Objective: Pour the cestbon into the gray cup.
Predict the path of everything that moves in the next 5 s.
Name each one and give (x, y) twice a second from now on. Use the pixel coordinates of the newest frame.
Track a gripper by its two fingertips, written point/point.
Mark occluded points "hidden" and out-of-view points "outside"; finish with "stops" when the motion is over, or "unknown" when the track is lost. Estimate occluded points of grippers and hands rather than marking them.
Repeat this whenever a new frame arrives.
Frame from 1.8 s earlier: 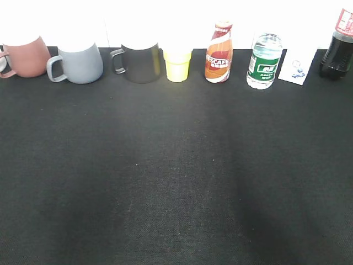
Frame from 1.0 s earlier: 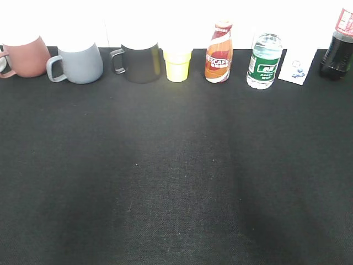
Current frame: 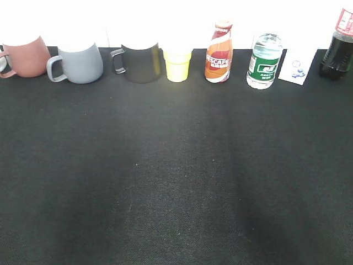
robot's left gripper: outside outside outside outside outside outside/(18, 45) (10, 52)/(33, 57) (29, 52)/(50, 56) (25, 59)/(39, 62) (38, 64)/(50, 67) (45, 62)/(57, 65)

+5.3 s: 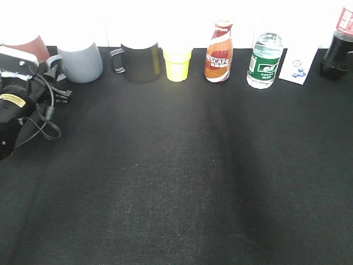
gray mug: (78, 59) (80, 58) (82, 56) (83, 56) (84, 56) (86, 57) (80, 53) (70, 47) (62, 41) (55, 35) (48, 28)
robot's left gripper: (43, 66)/(55, 69) (47, 60)/(58, 63) (51, 61)/(60, 63) (55, 53)/(63, 54) (60, 54)/(64, 55) (61, 53)/(65, 54) (50, 49)/(54, 50) (38, 47)/(41, 48) (13, 19)/(17, 21) outside/(3, 2) outside/(2, 8)
robot's right gripper: outside outside outside outside outside outside outside outside outside (337, 26)/outside (293, 8)/(330, 2)

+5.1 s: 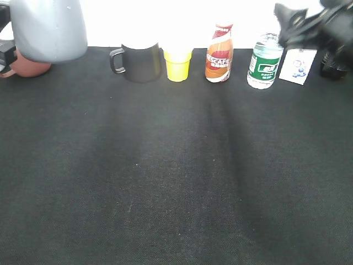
gray mug: (47, 26) (42, 22) (38, 31) (40, 31) (42, 34) (44, 38) (46, 39) (47, 40) (47, 41) (48, 43) (61, 55)
water bottle with green label: (265, 56) (265, 56) (265, 56) (263, 55) (260, 54) (260, 54) (259, 53) (259, 52) (262, 54) (266, 59) (263, 58)
robot's left gripper: outside/(2, 9) outside outside outside outside outside outside outside outside outside/(0, 18) (5, 25)/(10, 27)
robot's right gripper: (286, 9)/outside (262, 34)/(296, 28) (257, 45)/(287, 40) (261, 35)/(290, 31) (258, 45)/(287, 39) (250, 39)/(278, 34) (250, 49)/(276, 44) (251, 40)/(276, 35) (252, 40)/(274, 36) (254, 45)/(277, 41) (255, 45)/(281, 38)

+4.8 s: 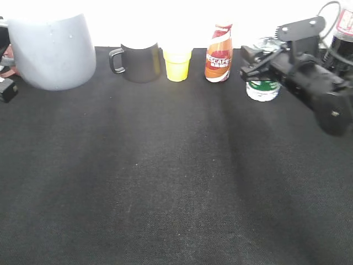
gray mug: (50, 47) (84, 71) (108, 70) (119, 71) (121, 70) (122, 66) (123, 63) (123, 64) (123, 65) stops
water bottle with green label: (267, 63) (254, 48) (224, 39) (212, 35) (206, 24) (198, 9) hidden hidden hidden hidden hidden
robot's left gripper: outside/(3, 24) (42, 49)/(45, 51) (61, 40)/(65, 42) (81, 37)/(85, 40) (81, 32)/(84, 35) (85, 29)/(88, 32) (86, 30)/(89, 33) (86, 30)/(89, 33) (86, 30)/(89, 33) stops
robot's right gripper: (250, 50)/(274, 44) (226, 36)/(251, 24) (199, 15)/outside (181, 22)/outside (184, 31)/outside (190, 17)/outside outside outside stops

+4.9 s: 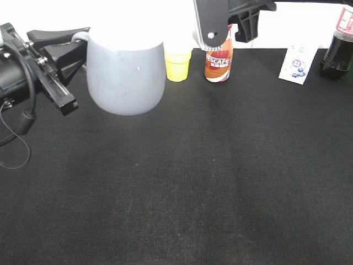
gray mug: (124, 67) (121, 63) (115, 51) (95, 40) (69, 29) (70, 33) (75, 40) (83, 51) (83, 53) (84, 57) (85, 57)
water bottle with green label: hidden hidden (213, 0) (240, 9) (281, 21) (283, 24) (283, 26) (282, 26) (283, 23) stops
robot's left gripper: (87, 32)/(90, 35) (84, 30)/(87, 33) (75, 23)/(79, 26) (57, 14)/(61, 16) (25, 4)/(29, 6) (16, 9)/(19, 10) (43, 30)/(46, 31) (55, 43)/(58, 44) (54, 43)/(57, 44) (56, 48)/(59, 49) (56, 48)/(59, 49)

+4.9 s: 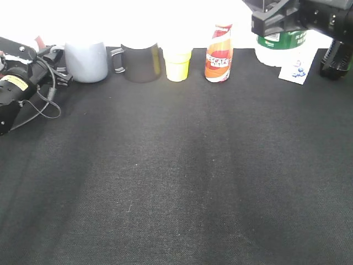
gray mug: (84, 57) (85, 60) (82, 62) stops
water bottle with green label: (283, 22) (283, 22) (284, 18) (284, 18) (281, 21) (278, 24) (288, 28) (285, 37) (268, 46) (265, 54) (263, 58)
robot's left gripper: (56, 48)/(59, 49) (51, 45)/(61, 48) (51, 55)/(61, 58) (51, 60)/(61, 63) (48, 67)/(58, 70) (39, 74)/(49, 77) outside outside outside outside outside
robot's right gripper: outside outside outside outside outside outside outside (271, 18)/(299, 13) (254, 30)/(278, 25) (257, 37)/(279, 33) (251, 44)/(273, 39)

